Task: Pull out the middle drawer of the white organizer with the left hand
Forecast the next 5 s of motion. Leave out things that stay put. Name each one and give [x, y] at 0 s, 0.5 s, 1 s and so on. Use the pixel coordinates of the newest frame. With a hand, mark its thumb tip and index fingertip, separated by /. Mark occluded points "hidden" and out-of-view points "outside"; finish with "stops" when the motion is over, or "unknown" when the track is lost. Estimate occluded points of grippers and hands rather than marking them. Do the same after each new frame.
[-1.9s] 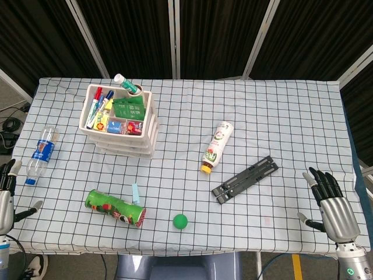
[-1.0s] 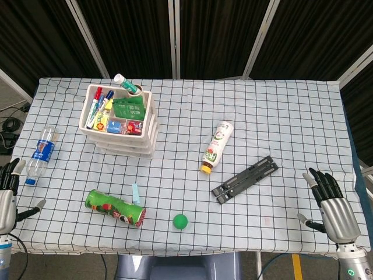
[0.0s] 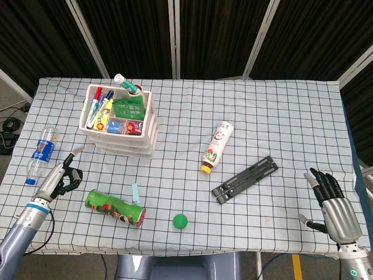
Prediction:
left robot hand: [75, 171]/[83, 147] [94, 163]/[104, 142] [104, 162]/[112, 142] [112, 161]/[118, 142] [117, 162]/[124, 143] [117, 161]/[125, 142] [119, 163]/[127, 145] [115, 168]/[123, 151] [103, 172]/[113, 155] [95, 170]/[105, 149] [95, 163]/[105, 146]

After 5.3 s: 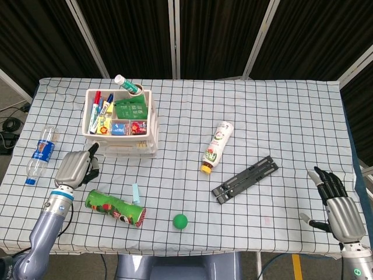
clear plastic drawer: [121, 135] [121, 135] [121, 138] [120, 146] [119, 154] stops
yellow binder clip: [142, 145] [142, 145] [142, 149] [143, 158] [143, 165] stops
small wooden stick: [121, 148] [121, 148] [122, 152] [122, 161] [122, 169] stops
left robot hand: [94, 159]/[105, 143] [95, 159]/[106, 144] [96, 161]/[109, 148] [97, 170]/[111, 161] [97, 176]/[110, 170] [90, 173]/[103, 162] [84, 165]/[95, 146] [91, 157]/[100, 130] [102, 155]/[117, 126] [112, 158]/[132, 133] [121, 159]/[140, 143]
right robot hand: [301, 214]/[308, 171] [301, 214]/[309, 171] [302, 214]/[310, 172] [301, 214]/[309, 172] [300, 215]/[308, 173] [301, 214]/[308, 172] [304, 212]/[312, 169] [313, 204]/[325, 162] [319, 198]/[335, 157] [323, 196]/[341, 155] [326, 194]/[345, 153]

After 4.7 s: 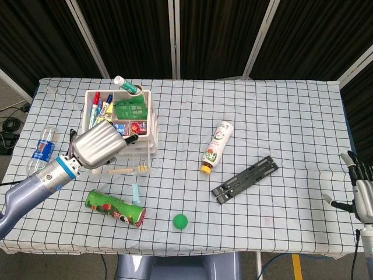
left robot hand: [115, 159]/[138, 139] [124, 159]/[142, 145] [130, 164]/[145, 155] [135, 170]/[147, 163] [139, 170]/[150, 165] [140, 170]/[150, 166] [135, 169]/[143, 164] [128, 166]/[136, 160] [131, 168]/[142, 161] [136, 169]/[147, 163] [134, 170]/[145, 165]
right robot hand: [324, 195]/[342, 154] [327, 194]/[347, 153] [330, 193]/[352, 152] [332, 191]/[354, 152] [333, 191]/[357, 151] stops

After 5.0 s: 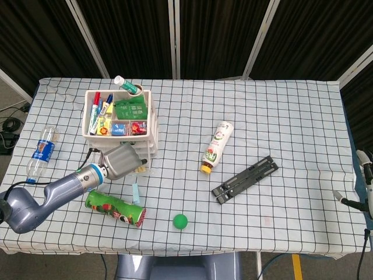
yellow binder clip: [140, 168] [138, 167] [137, 166] [137, 166] [137, 166] [137, 166] [137, 166] [137, 166] [137, 166] [135, 164] [128, 160]
left robot hand: [134, 170]/[145, 165] [127, 165]/[137, 159] [124, 161]/[134, 152] [126, 161]/[139, 151] [129, 165]/[143, 157] [131, 168]/[144, 161] [133, 169]/[144, 162] [134, 169]/[143, 163] [134, 169]/[141, 164] [131, 166]/[140, 161] [124, 161]/[134, 156]

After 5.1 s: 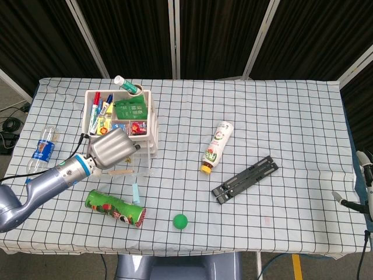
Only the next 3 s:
yellow binder clip: [126, 159] [103, 162] [80, 168] [75, 172] hidden hidden hidden
left robot hand: [123, 160]/[132, 155] [100, 163]/[108, 157] [76, 169]/[83, 163] [72, 173]/[79, 168] [75, 176]/[84, 167] [71, 173]/[78, 157] [57, 194]/[47, 160]
right robot hand: [333, 192]/[357, 152] [329, 195]/[351, 155] [324, 198]/[344, 157] [320, 202]/[338, 160] [315, 204]/[332, 162] [312, 206]/[327, 164] [315, 204]/[328, 163]

